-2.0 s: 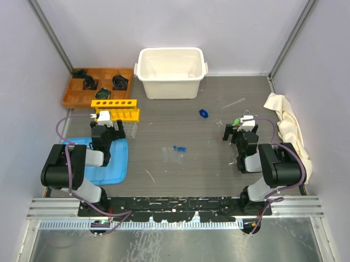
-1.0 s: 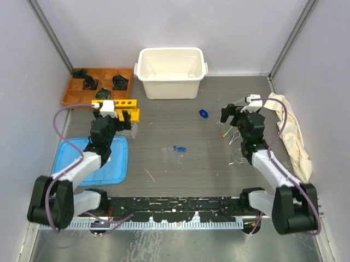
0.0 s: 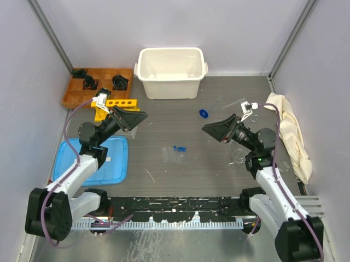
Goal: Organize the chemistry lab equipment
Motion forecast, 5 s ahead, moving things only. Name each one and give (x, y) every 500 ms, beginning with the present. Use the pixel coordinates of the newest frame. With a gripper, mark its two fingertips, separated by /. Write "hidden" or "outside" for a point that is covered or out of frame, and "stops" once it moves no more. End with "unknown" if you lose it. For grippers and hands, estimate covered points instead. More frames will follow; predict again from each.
blue-capped test tube: (184, 156) (184, 156) (184, 156) hidden hidden hidden (193, 156) (195, 156) (201, 156) (208, 156) (210, 157)
blue-capped test tube: (181, 156) (181, 156) (181, 156) hidden hidden hidden (184, 155) stops
robot's left gripper: (145, 112)/(146, 113) (151, 125)/(159, 126) (127, 133)/(138, 133) (130, 140)/(141, 140) (133, 142)/(143, 142) (135, 142)/(145, 142) (137, 143)/(146, 143) (147, 143)/(155, 142) (149, 143)/(156, 142) (151, 145)/(158, 144) (154, 143)/(160, 142)
robot's right gripper: (203, 127)/(205, 125) (181, 146)/(188, 143) (166, 153)/(172, 150) (159, 156)/(164, 153) (162, 157)/(165, 155) (162, 159)/(165, 157) (163, 159)/(165, 158) (157, 161)/(159, 160) (158, 156)/(161, 155) stops

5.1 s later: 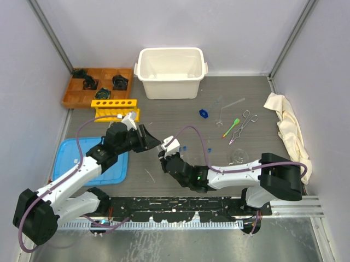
robot's left gripper: (154, 143)/(160, 142) (156, 143)/(159, 143) (155, 143)/(156, 143) (141, 129)/(142, 129) (135, 105)/(136, 105) (121, 99)/(122, 99) (126, 100)/(127, 100) (127, 98)/(128, 97) (126, 95)/(127, 95) (126, 96)/(127, 96) (126, 98)/(127, 98)
robot's right gripper: (159, 155)/(162, 153) (159, 155)/(161, 153) (157, 157)/(162, 154) (159, 158)/(164, 155) (166, 161)/(171, 158) (173, 159)/(178, 157) (175, 157)/(180, 155) (177, 156)/(182, 154) stops

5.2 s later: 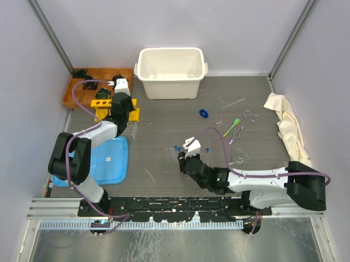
clear test tube: (167, 154) (167, 154) (167, 154) (167, 154) hidden hidden hidden hidden (153, 153) stops
robot's left gripper: (126, 100)/(127, 99) (127, 101)/(129, 100) (125, 108)/(134, 107) (131, 113)/(138, 112) (135, 140)/(142, 139) (137, 144)/(143, 143) (138, 145)/(145, 144) (140, 145)/(147, 145) (145, 146)/(151, 144) (148, 146)/(153, 145) (152, 146)/(154, 145)
robot's right gripper: (178, 157)/(183, 155) (178, 157)/(183, 155) (177, 158)/(183, 155) (168, 157)/(174, 154) (164, 157)/(169, 155) (164, 158)/(169, 156) (166, 159)/(170, 157) (163, 162)/(164, 162) (156, 161)/(157, 161) (156, 158)/(157, 157) (156, 156)/(157, 156)

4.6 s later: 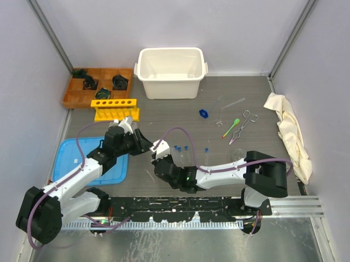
robot's left gripper: (149, 147)/(154, 145) (153, 146)/(153, 146) (146, 143)/(147, 143) (126, 110)/(128, 110) (113, 101)/(114, 100) (119, 97)/(120, 97) (119, 96)/(120, 96) (119, 97)/(120, 97) (119, 97)/(120, 97) (119, 98)/(120, 98) (118, 95)/(119, 95)
robot's right gripper: (156, 157)/(157, 156) (156, 156)/(157, 155) (154, 159)/(159, 156) (162, 162)/(167, 159) (167, 160)/(172, 158) (174, 157)/(179, 154) stops

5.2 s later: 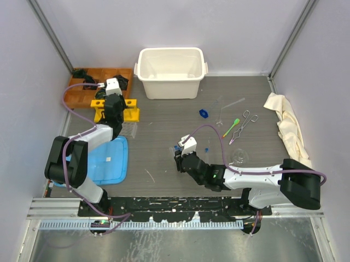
clear test tube: (172, 154) (172, 154) (172, 154) (172, 154) (172, 154) hidden hidden hidden hidden (157, 153) (157, 152)
robot's left gripper: (118, 96)/(119, 96) (118, 97)/(119, 97) (118, 99)/(120, 99) (116, 105)/(125, 103) (117, 107)/(127, 104) (136, 131)/(143, 130) (133, 141)/(141, 140) (135, 144)/(143, 143) (137, 145)/(144, 144) (141, 146)/(147, 145) (147, 144)/(153, 142)
robot's right gripper: (175, 157)/(180, 154) (176, 157)/(181, 155) (176, 157)/(181, 154) (176, 156)/(181, 154) (177, 158)/(183, 155) (175, 157)/(181, 155) (169, 158)/(174, 157) (168, 159)/(171, 158) (165, 163)/(166, 162) (162, 159)/(164, 158) (160, 159)/(161, 158)

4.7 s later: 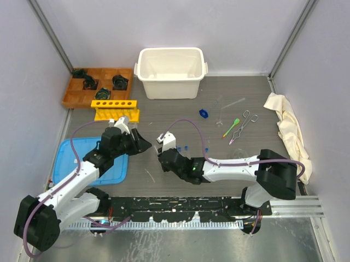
clear test tube: (157, 153) (157, 152) (157, 152) (157, 152) (157, 152) (153, 146) hidden hidden hidden hidden hidden
robot's left gripper: (144, 145)/(150, 144) (148, 144)/(153, 142) (151, 147)/(156, 145) (156, 146)/(158, 146) (156, 146)/(157, 146) (153, 140)/(154, 140) (129, 115)/(130, 115) (104, 105)/(105, 104) (107, 102)/(109, 101) stops
robot's right gripper: (161, 158)/(162, 157) (159, 159)/(161, 158) (160, 159)/(161, 158) (160, 159)/(161, 158) (157, 160)/(163, 157) (165, 158)/(172, 154) (169, 161)/(176, 157) (173, 161)/(181, 158) (175, 159)/(183, 156) stops

